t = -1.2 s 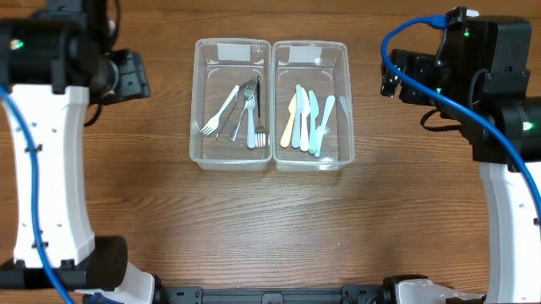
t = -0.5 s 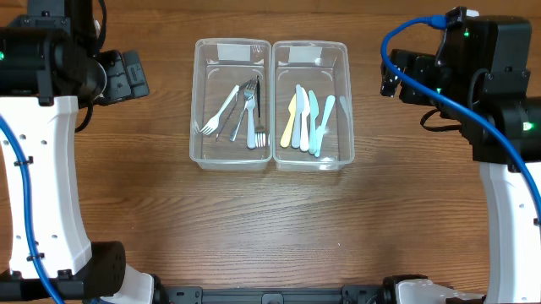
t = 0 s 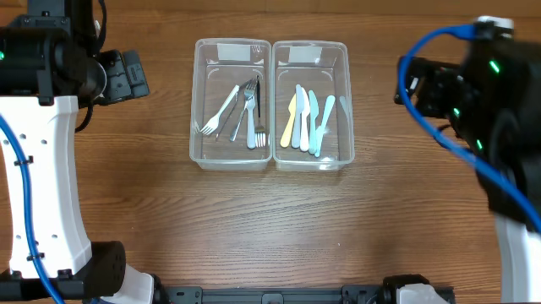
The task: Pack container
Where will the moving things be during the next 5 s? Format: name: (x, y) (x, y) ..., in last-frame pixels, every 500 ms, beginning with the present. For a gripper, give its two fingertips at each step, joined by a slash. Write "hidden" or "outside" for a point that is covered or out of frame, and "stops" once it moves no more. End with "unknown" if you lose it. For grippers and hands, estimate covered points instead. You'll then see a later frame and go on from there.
robot's left gripper: (80, 98)/(137, 83) (80, 98)/(136, 83) (80, 98)/(136, 83) (80, 98)/(136, 83) (80, 98)/(136, 83) (80, 98)/(136, 83) (59, 53)/(119, 34) (51, 103)/(109, 81) (95, 177)/(139, 157) (106, 196)/(148, 179) (112, 200)/(152, 182)
robot's right gripper: (401, 63)/(456, 69) (385, 138)/(433, 141) (365, 174)/(407, 173) stops

